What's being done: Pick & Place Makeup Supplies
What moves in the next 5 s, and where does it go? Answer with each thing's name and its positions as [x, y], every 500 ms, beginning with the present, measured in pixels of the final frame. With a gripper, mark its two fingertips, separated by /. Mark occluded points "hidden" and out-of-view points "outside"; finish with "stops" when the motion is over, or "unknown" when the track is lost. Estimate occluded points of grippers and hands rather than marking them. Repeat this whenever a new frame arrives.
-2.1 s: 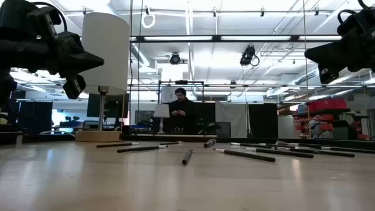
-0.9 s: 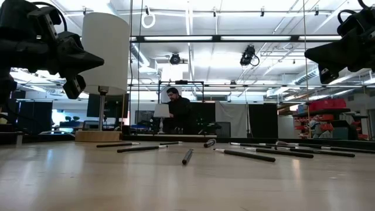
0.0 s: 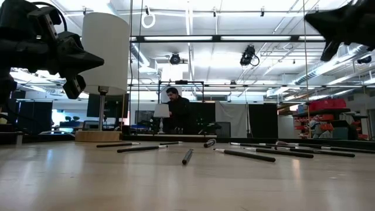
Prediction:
robot's right gripper: [301, 20]/[300, 22] [275, 73]/[276, 74] [280, 101]/[283, 101] [283, 127]/[294, 126] [289, 138]/[298, 136] [288, 136]/[299, 135] [296, 143]/[305, 140] [296, 143]/[303, 141] [294, 142]/[301, 140] [295, 146]/[301, 144] [295, 149]/[298, 148]

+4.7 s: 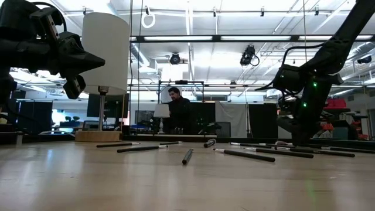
large makeup brush with black handle: [305, 145] [303, 145] [301, 145] [301, 145] [301, 145] [301, 145] [301, 145] [300, 145] [289, 143] [276, 126] hidden
robot's left gripper: [104, 64]/[104, 63] [104, 64]/[104, 63] [104, 64]/[104, 63] [104, 64]/[104, 63] [107, 66]/[107, 66] [107, 66]/[107, 66] [107, 66]/[107, 66] [108, 67]/[108, 66] [109, 66]/[109, 66] [110, 56]/[109, 56] [120, 56]/[119, 55]
robot's right gripper: [295, 147]/[301, 145] [297, 151]/[300, 150] [291, 152]/[299, 150] [287, 148]/[297, 148] [295, 151]/[301, 151] [291, 151]/[299, 150] [295, 152]/[299, 152] [294, 152]/[295, 152] [279, 145]/[280, 145] [270, 131]/[270, 131] [241, 82]/[242, 82]

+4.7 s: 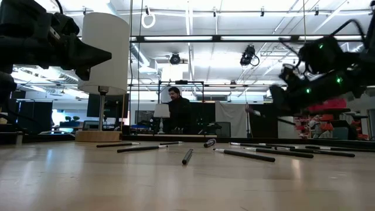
large makeup brush with black handle: [270, 117] hidden hidden hidden [221, 1] [217, 27] [207, 48] [204, 53] hidden hidden hidden
robot's left gripper: [112, 57]/[112, 56] [130, 64]/[126, 60] [188, 39]/[181, 32] outside outside outside [206, 21]/[206, 20] [206, 23]/[205, 22] [201, 21]/[196, 11] [177, 57]/[171, 47] [174, 59]/[168, 50]
robot's right gripper: [260, 112]/[260, 112] [234, 64]/[234, 64] [228, 17]/[228, 18] outside outside [213, 19]/[212, 26] [204, 46]/[208, 55] [187, 42]/[190, 46] [196, 48]/[197, 49] outside outside

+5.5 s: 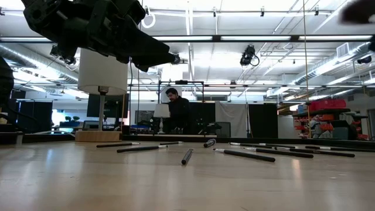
round-headed makeup brush with black handle: [210, 143] [210, 143] [210, 143] [210, 143] [210, 143] [210, 143] [210, 143] [210, 143] [210, 143] [211, 124] [213, 100]
robot's left gripper: [175, 57]/[169, 48] [175, 57]/[169, 48] [175, 57]/[169, 48] [176, 54]/[170, 45] [176, 54]/[170, 45] [176, 55]/[170, 45] [177, 57]/[172, 48] [177, 59]/[173, 51] [176, 62]/[171, 53] [175, 62]/[171, 54] [173, 69]/[169, 61]
robot's right gripper: outside outside outside [363, 53]/[359, 71] [290, 56]/[292, 68] [223, 18]/[227, 29] [210, 91]/[220, 94] [200, 122]/[216, 126] [198, 145]/[212, 146] [209, 154]/[211, 154] [205, 125]/[207, 125]

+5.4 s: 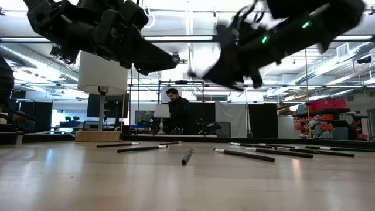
round-headed makeup brush with black handle: [215, 81] hidden hidden hidden hidden hidden hidden hidden [219, 46] [217, 58] [217, 59]
robot's left gripper: [177, 65]/[172, 57] [197, 62]/[196, 54] [205, 38]/[204, 29] [212, 24]/[208, 14] [223, 2]/outside outside outside [228, 9]/[227, 6] [221, 66]/[222, 64] [219, 73]/[220, 71] [219, 73]/[220, 71]
robot's right gripper: [202, 76]/[204, 77] [199, 13]/[200, 15] outside outside outside outside outside outside/[200, 2] [225, 32]/[228, 43] [215, 48]/[219, 56] [210, 47]/[213, 54]

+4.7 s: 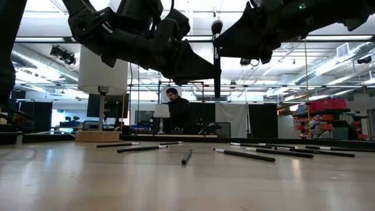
robot's left gripper: [219, 73]/[220, 71] [219, 73]/[219, 72] [218, 79]/[218, 73] [212, 93]/[212, 87] [212, 92]/[212, 87] [212, 92]/[212, 87] [212, 91]/[213, 86] [212, 91]/[213, 86] [215, 86]/[215, 80] [214, 87]/[215, 81] [213, 90]/[213, 85]
robot's right gripper: [213, 45]/[217, 54] [207, 54]/[209, 56] [228, 27]/[229, 29] outside outside outside outside outside outside [319, 83]/[322, 84] [312, 137]/[316, 134]

